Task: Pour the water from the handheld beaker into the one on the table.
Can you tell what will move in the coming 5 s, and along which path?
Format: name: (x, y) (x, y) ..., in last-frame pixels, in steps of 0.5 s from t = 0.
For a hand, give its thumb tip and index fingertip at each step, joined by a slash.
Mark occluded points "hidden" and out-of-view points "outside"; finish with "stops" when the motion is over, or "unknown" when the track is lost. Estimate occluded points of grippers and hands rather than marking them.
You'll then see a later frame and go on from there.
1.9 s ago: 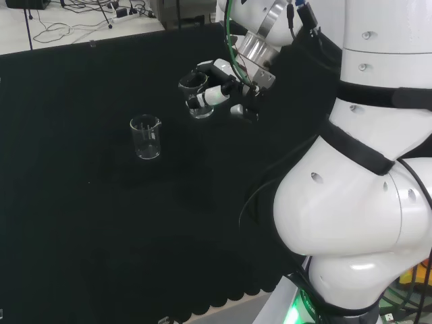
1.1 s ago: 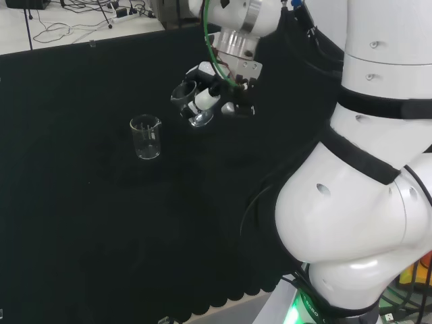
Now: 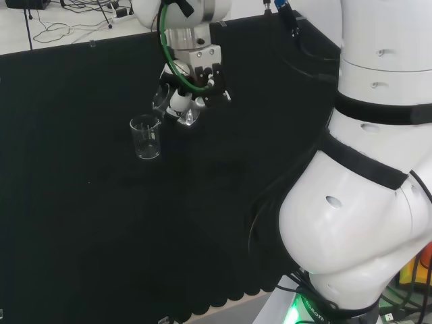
clear glass beaker: (175, 106) (173, 105) (170, 106) (168, 107) (166, 108) (165, 106) (164, 106) stops
black and white robot hand: (169, 120)/(165, 90) (167, 119)/(163, 90) (165, 120)/(160, 92) (163, 121)/(157, 94) (161, 122)/(155, 95) (160, 122)/(154, 95) (158, 122)/(153, 95) (157, 122)/(151, 95) stops

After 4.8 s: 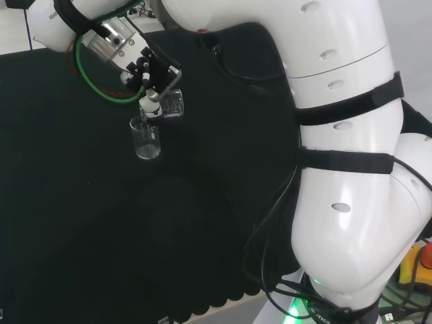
black and white robot hand: (155, 122)/(149, 95) (155, 122)/(149, 95) (154, 122)/(148, 95) (154, 122)/(147, 95) (153, 123)/(146, 96) (153, 123)/(146, 96) (153, 123)/(145, 96) (152, 123)/(145, 96) (151, 121)/(144, 94) (152, 119)/(146, 92) (156, 114)/(153, 87)

